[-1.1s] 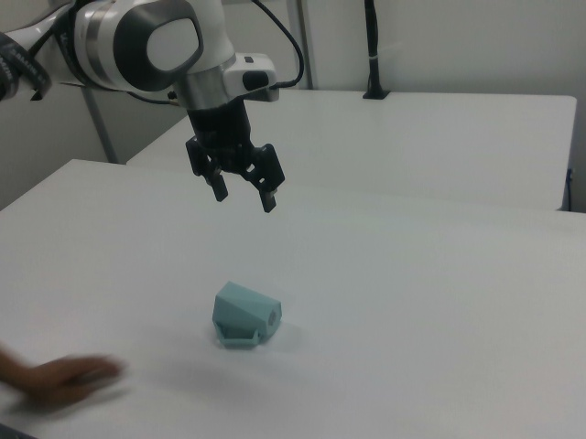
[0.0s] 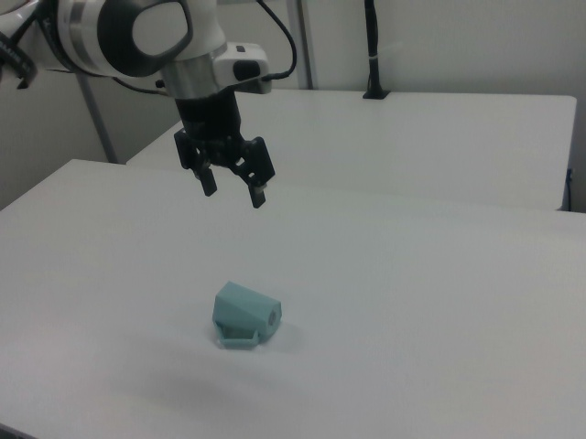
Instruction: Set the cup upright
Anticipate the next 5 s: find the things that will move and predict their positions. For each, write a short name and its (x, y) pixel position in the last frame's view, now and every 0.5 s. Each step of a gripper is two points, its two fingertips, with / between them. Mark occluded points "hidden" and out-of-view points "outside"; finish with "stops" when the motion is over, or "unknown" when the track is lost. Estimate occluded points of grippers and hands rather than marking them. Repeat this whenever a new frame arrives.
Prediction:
teal faceted cup: (246, 314) (246, 314) (246, 314) (246, 314) (246, 314) (246, 314) (246, 314) (247, 314) (248, 316) (237, 295) (224, 273)
gripper: (260, 202)/(215, 192) (203, 182)/(170, 185) (172, 203)/(155, 220) (182, 243)/(173, 266) (209, 273)/(201, 297) (233, 278)/(224, 302) (242, 288)/(235, 307) (249, 293)/(248, 296) (250, 295)/(249, 298) (237, 279)/(236, 281) (231, 248)/(230, 249)

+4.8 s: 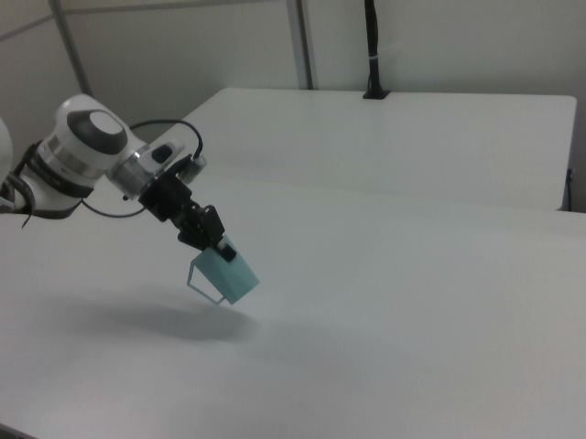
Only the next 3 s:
teal faceted cup: (224, 272) (224, 276) (223, 280) (223, 284) (226, 290) stops
gripper: (231, 255)/(231, 256) (229, 237)/(228, 237) (242, 256)/(241, 255) (241, 287)/(240, 286) (245, 294)/(243, 293) (247, 295)/(227, 279) (256, 230)/(226, 208)

